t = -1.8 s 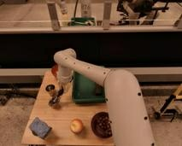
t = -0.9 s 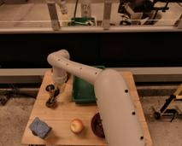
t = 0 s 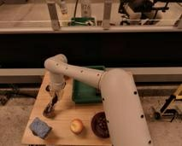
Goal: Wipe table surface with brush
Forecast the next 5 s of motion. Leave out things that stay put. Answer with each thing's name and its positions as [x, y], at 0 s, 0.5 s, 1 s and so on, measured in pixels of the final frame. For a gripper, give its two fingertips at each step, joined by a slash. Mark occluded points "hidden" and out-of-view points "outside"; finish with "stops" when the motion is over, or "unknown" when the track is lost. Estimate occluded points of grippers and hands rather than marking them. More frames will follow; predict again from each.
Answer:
black dish brush: [50, 107] [57, 108] [62, 107] [57, 103] [53, 100] [49, 104] [48, 109] [57, 109] [58, 103] [58, 98] [50, 98]
robot's right gripper: [57, 98]/[56, 97] [64, 100]/[62, 100] [67, 96]/[66, 96] [65, 91]/[64, 91] [58, 89]/[57, 88] [52, 92]/[51, 92] [52, 99]/[51, 99] [62, 99]/[61, 99] [66, 92]/[64, 92] [63, 87]/[62, 87] [55, 88]/[53, 88]

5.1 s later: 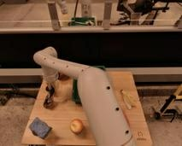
black dish brush: [49, 99] [48, 104] [50, 105] [53, 102] [57, 100] [52, 99] [47, 102] [47, 109] [51, 107] stops
robot's right gripper: [54, 88]/[53, 88] [51, 94]/[50, 94] [55, 97]/[54, 97] [63, 96]/[61, 96] [63, 90]/[62, 89] [56, 89]/[55, 89] [51, 92]/[50, 92] [51, 99]/[50, 99] [55, 98]/[54, 98] stops

